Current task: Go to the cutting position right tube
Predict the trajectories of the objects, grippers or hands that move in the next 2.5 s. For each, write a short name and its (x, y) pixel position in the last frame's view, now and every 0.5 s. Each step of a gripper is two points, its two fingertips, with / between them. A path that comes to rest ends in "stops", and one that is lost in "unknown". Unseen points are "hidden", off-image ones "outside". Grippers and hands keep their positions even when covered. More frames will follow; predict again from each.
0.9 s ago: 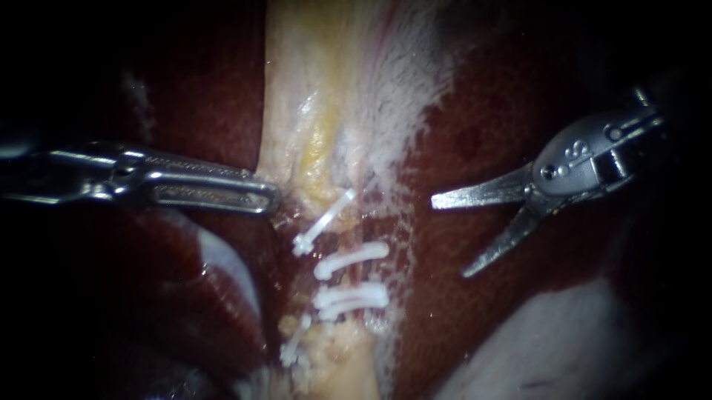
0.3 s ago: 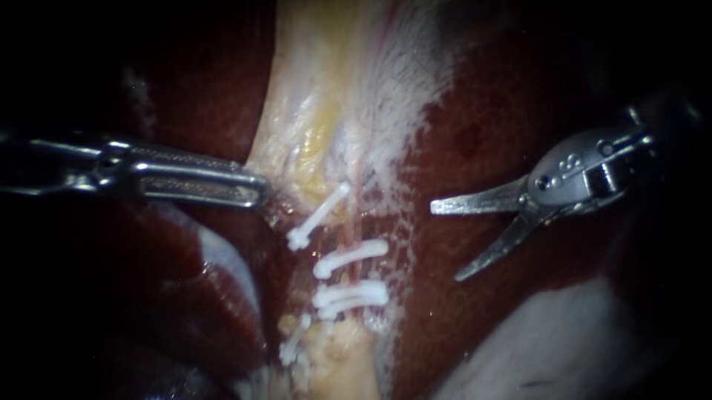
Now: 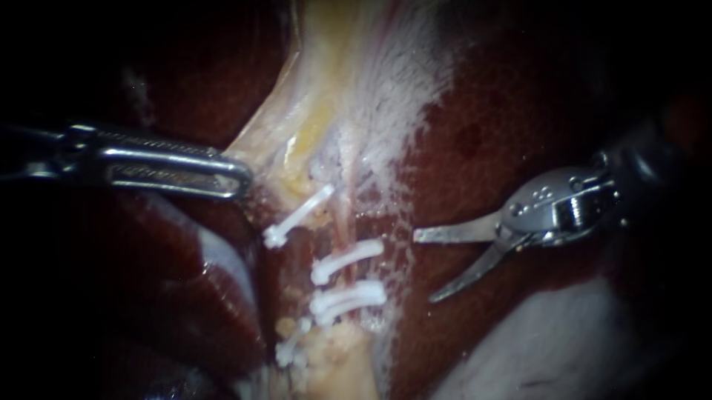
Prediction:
white surgical clip: (298, 217) (290, 225) (288, 229) stops
white surgical clip: (346, 259) (342, 268) stops
left gripper: (251, 176)/(247, 191) (240, 182)/(236, 200) (237, 185)/(233, 204) (239, 186)/(234, 205) stops
right gripper: (414, 236)/(429, 300) (384, 259)/(391, 294) (352, 281)/(355, 294) (328, 294)/(331, 298) (318, 299)/(321, 302) (310, 302)/(313, 304)

